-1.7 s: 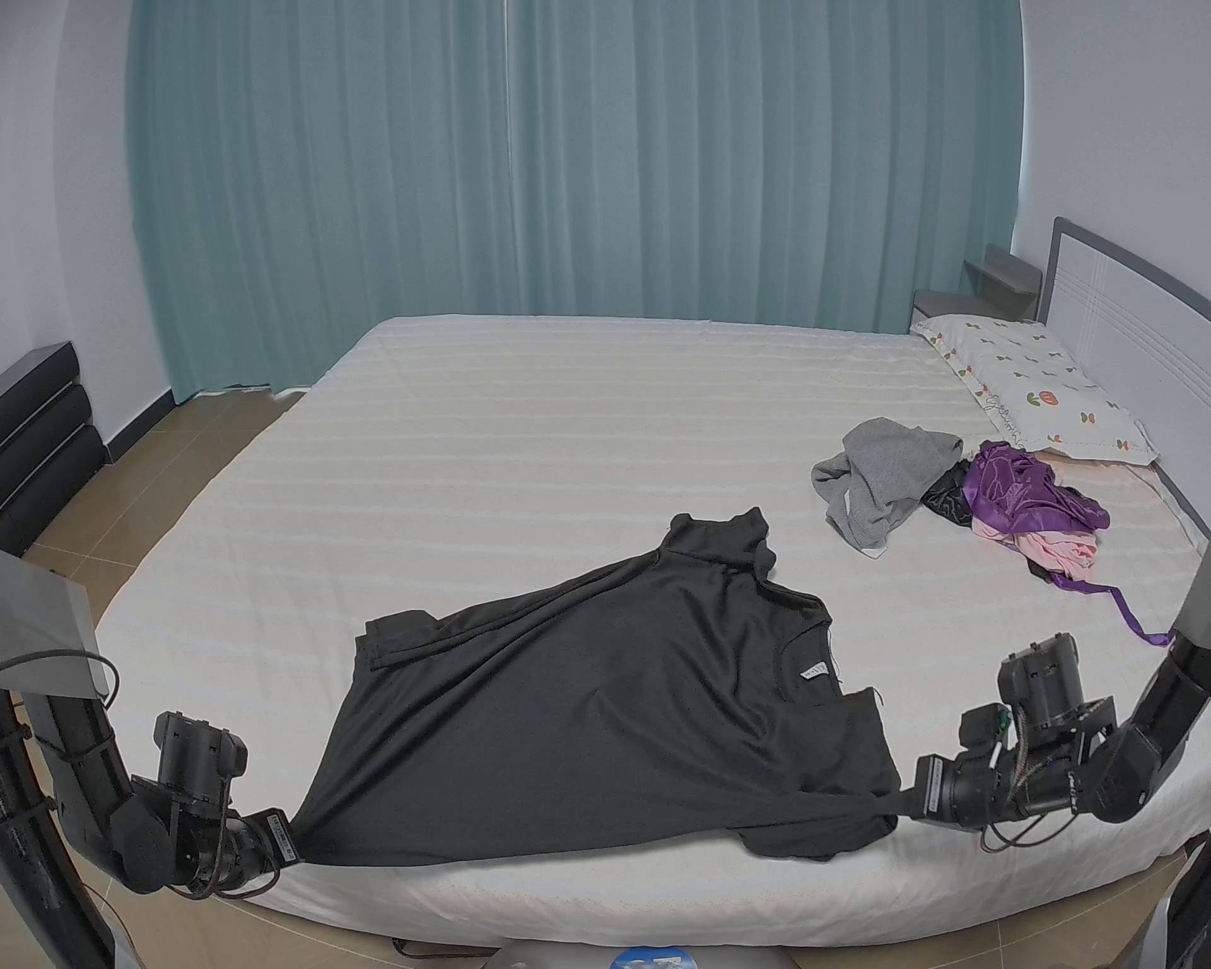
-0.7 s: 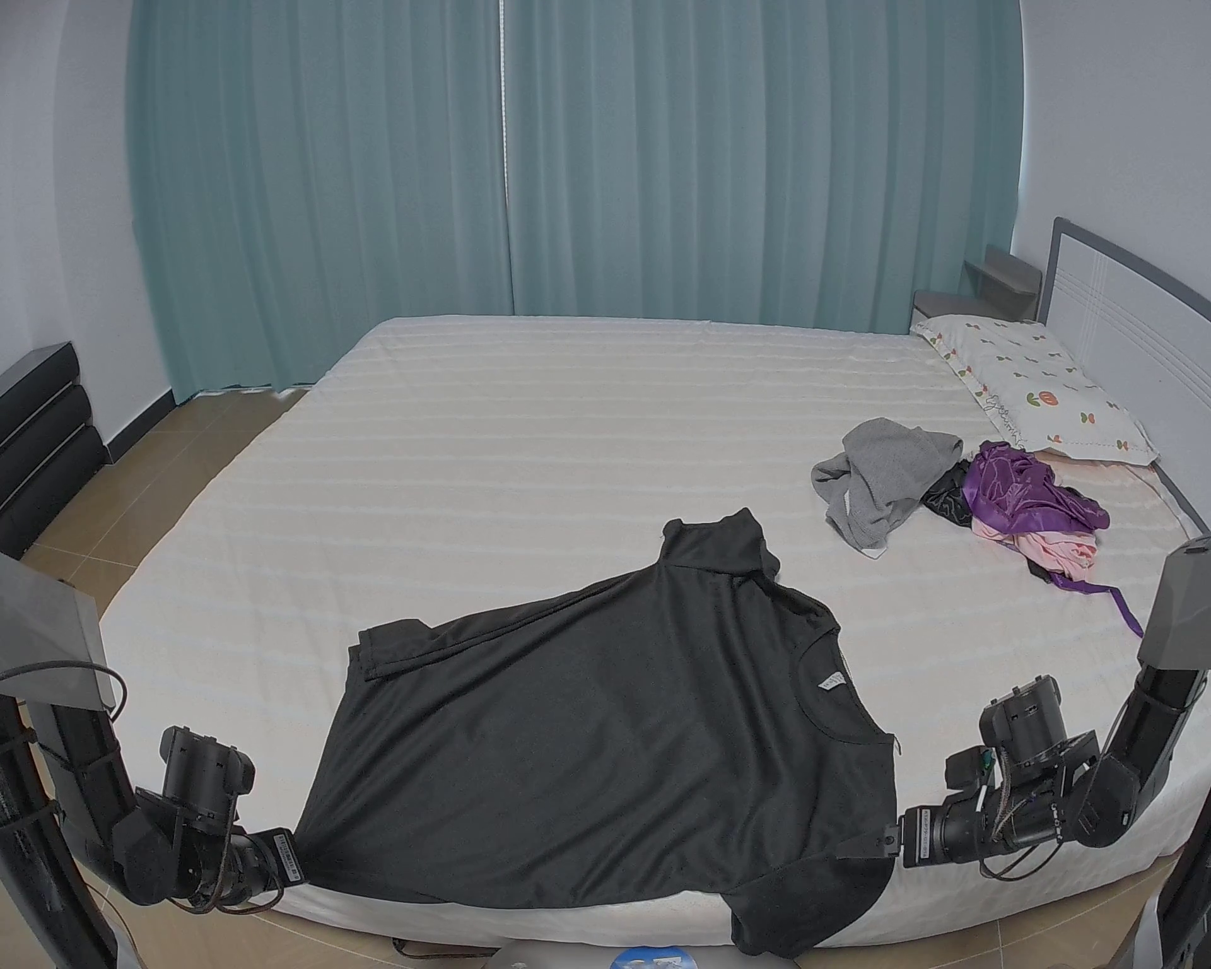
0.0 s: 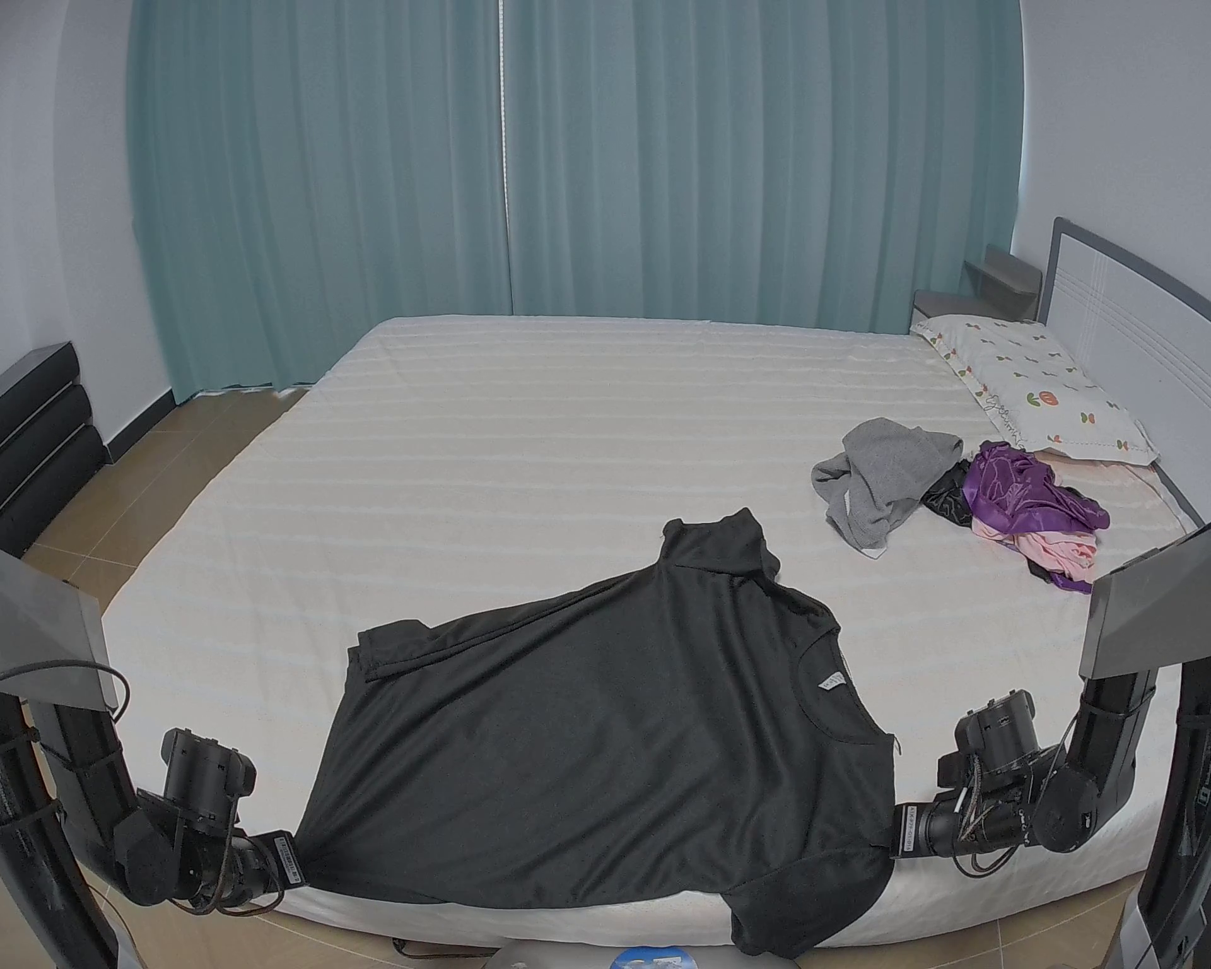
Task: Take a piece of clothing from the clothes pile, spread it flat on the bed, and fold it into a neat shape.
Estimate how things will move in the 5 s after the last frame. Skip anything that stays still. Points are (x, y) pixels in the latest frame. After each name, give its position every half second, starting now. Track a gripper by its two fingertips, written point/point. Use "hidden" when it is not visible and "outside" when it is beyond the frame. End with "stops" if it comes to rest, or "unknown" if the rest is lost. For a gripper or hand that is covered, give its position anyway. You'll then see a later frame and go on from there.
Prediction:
black T-shirt: (619, 751) (619, 751) (620, 751) (621, 751) (624, 752) (638, 757) (663, 768) (668, 778) stops
robot's left gripper: (282, 870)/(286, 869) (284, 869)/(288, 868) (246, 853)/(322, 833) (237, 797)/(308, 766) (240, 778)/(307, 740) (242, 778)/(308, 740) (251, 778)/(314, 732) (301, 769)/(367, 723) (376, 711)/(441, 666) (400, 707)/(466, 666) (396, 685)/(438, 656)
robot's right gripper: (875, 838)/(892, 838) (899, 842)/(907, 842) (872, 820)/(939, 825) (875, 771)/(937, 789) (871, 781)/(933, 797) (869, 782)/(932, 798) (869, 782)/(932, 798) (866, 785)/(928, 801) stops

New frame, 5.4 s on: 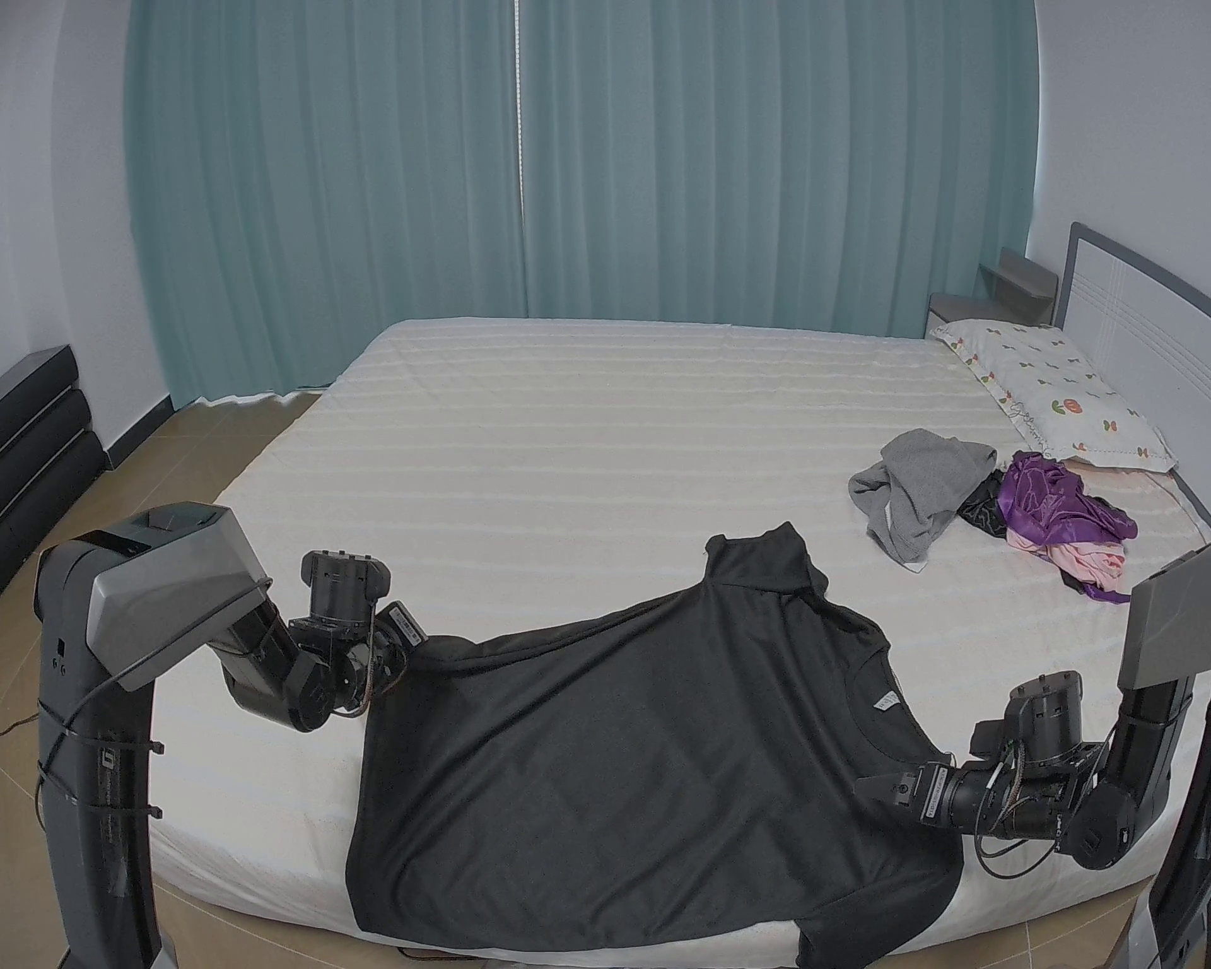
black T-shirt: (662, 776) (655, 761) (650, 749) (649, 743) (647, 736) (649, 727) (654, 706) (657, 701) (657, 712) stops
robot's left gripper: (395, 640)/(398, 638) (381, 588)/(384, 585) (370, 551)/(373, 548) (355, 539)/(358, 536) (366, 554)/(369, 551) (370, 561)/(373, 558) (378, 538)/(381, 535) (391, 555)/(393, 552) (373, 595)/(423, 546) (352, 629)/(406, 578) (332, 696)/(388, 635)
robot's right gripper: (860, 786)/(921, 803) (846, 716)/(903, 739) (815, 625)/(871, 655) (811, 571)/(870, 598) (786, 590)/(831, 600) (833, 563)/(837, 565) (883, 505)/(886, 507) (870, 520)/(875, 523) (843, 516)/(895, 550) (866, 561)/(912, 606) (888, 641)/(933, 691)

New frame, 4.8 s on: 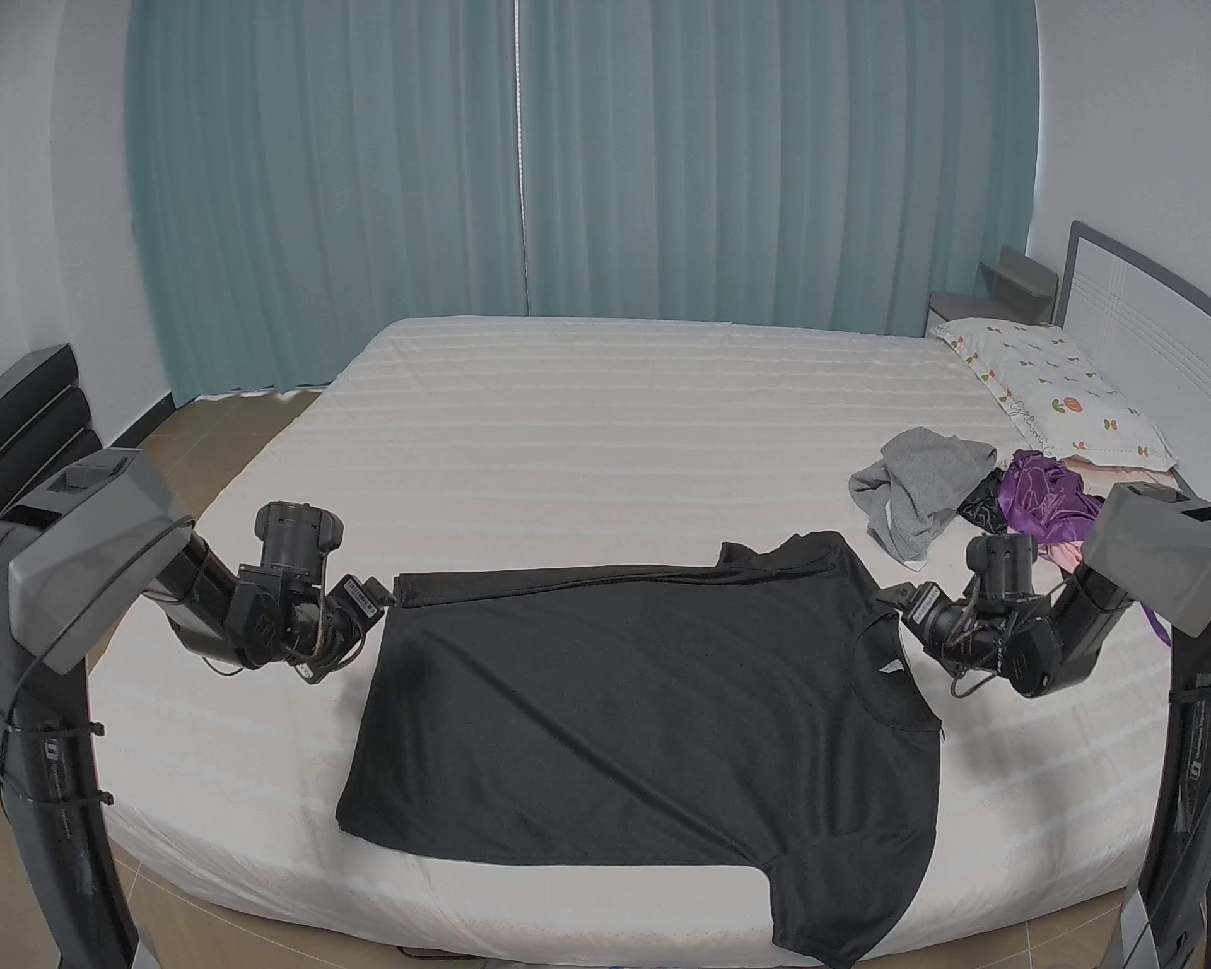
black T-shirt: (657, 719) (657, 704) (689, 679) (689, 676) (674, 673) (659, 669) (653, 666) stops
robot's left gripper: (336, 661)/(392, 604) (337, 770)/(391, 704) (344, 779)/(402, 722) (365, 795)/(424, 737) (370, 800)/(430, 742) (381, 812)/(442, 753) (364, 780)/(423, 726) (352, 762)/(397, 729) (351, 773)/(354, 770) stops
robot's right gripper: (881, 599)/(926, 648) (899, 705)/(940, 753) (894, 745)/(935, 791) (888, 747)/(930, 791) (886, 749)/(929, 793) (885, 753)/(928, 796) (878, 759)/(922, 802) (876, 759)/(921, 801) (876, 764)/(921, 805) (871, 775)/(925, 803) (858, 766)/(908, 792)

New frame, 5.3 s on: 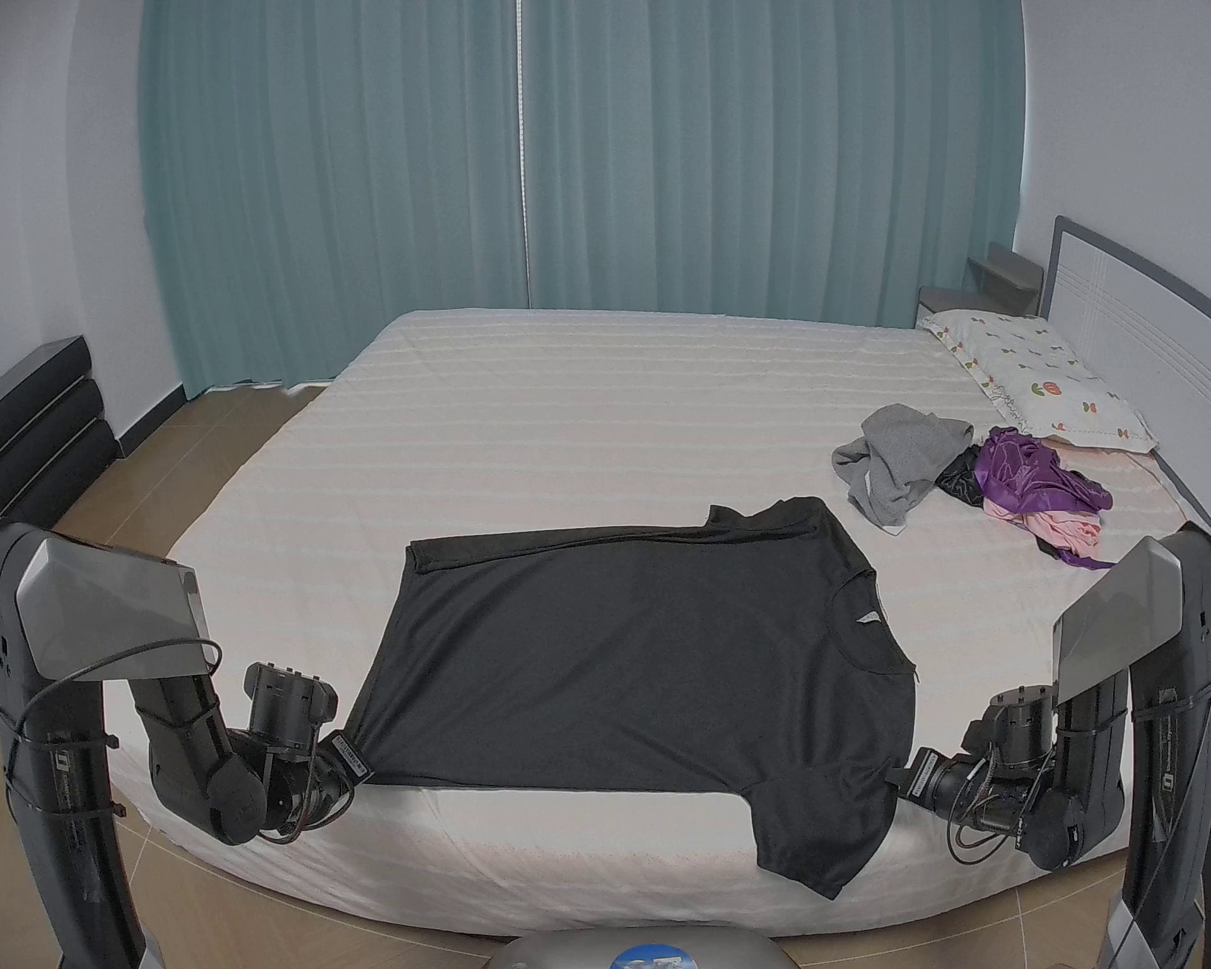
robot's left gripper: (341, 775)/(345, 773) (340, 782)/(344, 780) (327, 788)/(331, 786) (318, 796)/(323, 794) (331, 793)/(335, 791) stops
robot's right gripper: (890, 775)/(894, 777) (918, 783)/(921, 785) (935, 784)/(938, 785) (936, 794)/(939, 795) (901, 749)/(904, 750) (866, 738)/(908, 751) (860, 765)/(915, 767) (867, 763)/(921, 765) (905, 743)/(954, 751) (857, 789)/(910, 788) (851, 785)/(901, 783)

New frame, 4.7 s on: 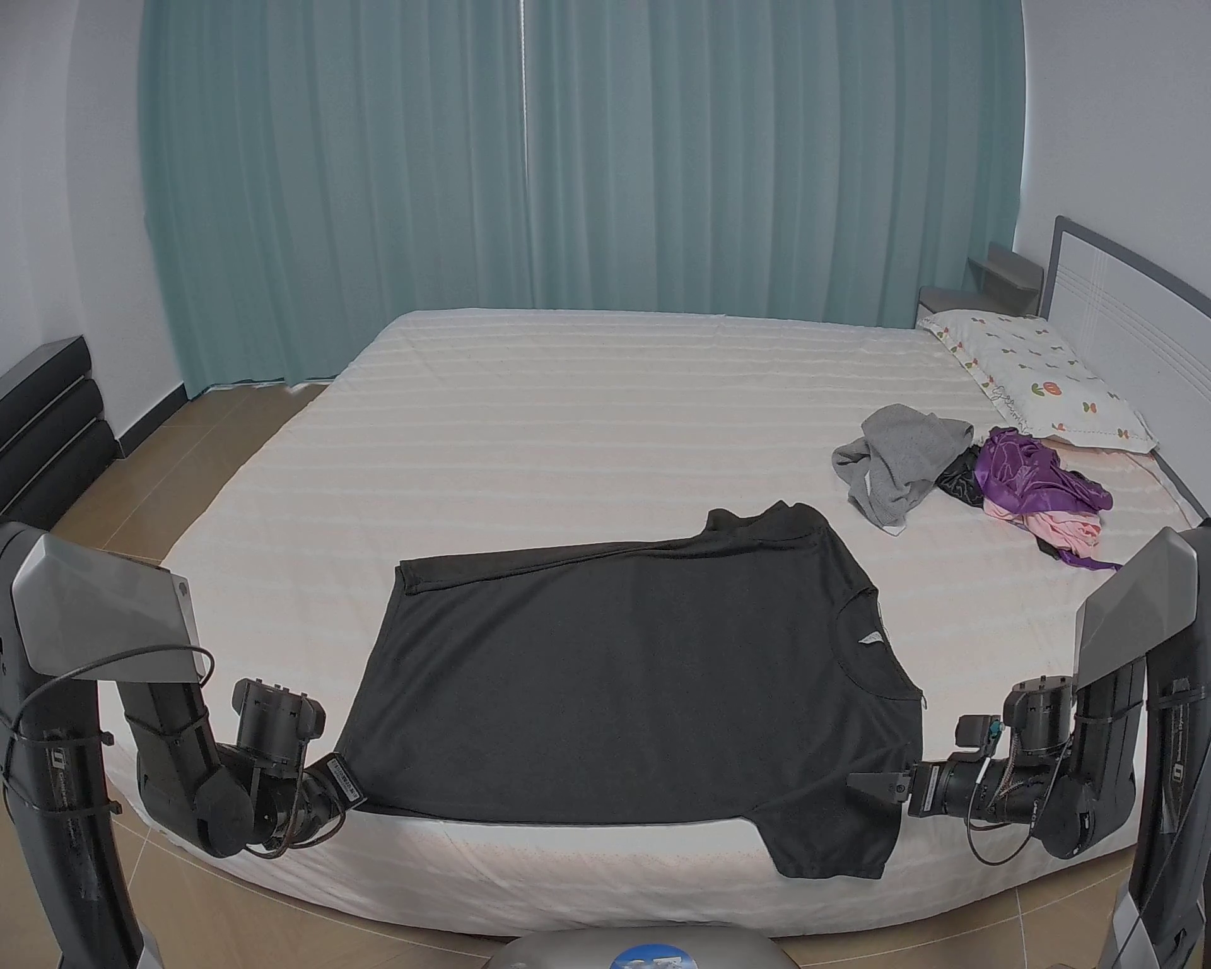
black T-shirt: (645, 683) (645, 683) (647, 685) (647, 688) (650, 707) (654, 730) (653, 751) (655, 765) (653, 768) (653, 725) (651, 715)
robot's left gripper: (337, 797)/(341, 795) (337, 797)/(341, 795) (335, 799)/(339, 797) (328, 810)/(332, 808) (320, 827)/(324, 825) (311, 854)/(316, 853) (303, 881)/(309, 881) (304, 900)/(310, 900) (298, 893)/(304, 893) (297, 803)/(302, 802) (272, 770)/(277, 769)
robot's right gripper: (852, 778)/(904, 775) (875, 784)/(890, 783) (905, 794)/(908, 794) (919, 815)/(922, 815) (938, 854)/(941, 854) (951, 871)/(954, 871) (956, 891)/(959, 891) (966, 909)/(969, 908) (974, 884)/(977, 883) (989, 808)/(992, 808) (982, 791)/(985, 790)

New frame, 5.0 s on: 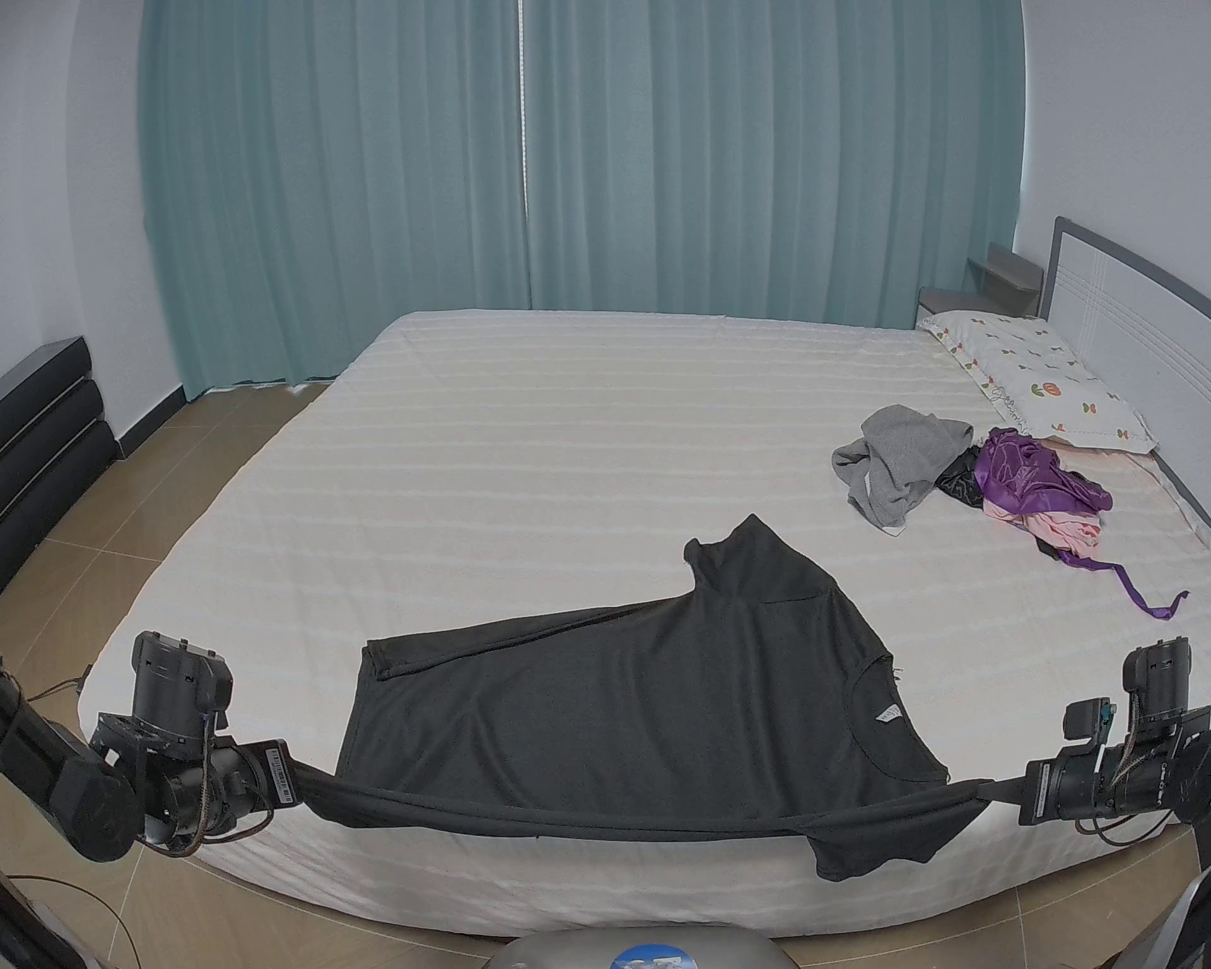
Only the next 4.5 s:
robot's left gripper: (272, 770)/(277, 769) (260, 768)/(265, 768) (283, 749)/(289, 748) (297, 737)/(303, 737) (304, 743)/(309, 742) (314, 746)/(319, 745) (318, 731)/(323, 730) (332, 726)/(337, 725) (347, 727)/(352, 726) (344, 733)/(364, 728)
robot's right gripper: (982, 791)/(985, 790) (980, 782)/(983, 781) (972, 728)/(975, 728) (950, 707)/(953, 708) (942, 718)/(945, 718) (928, 720)/(931, 720) (920, 698)/(923, 698) (909, 695)/(912, 696) (895, 698)/(898, 699) (882, 708)/(890, 709)

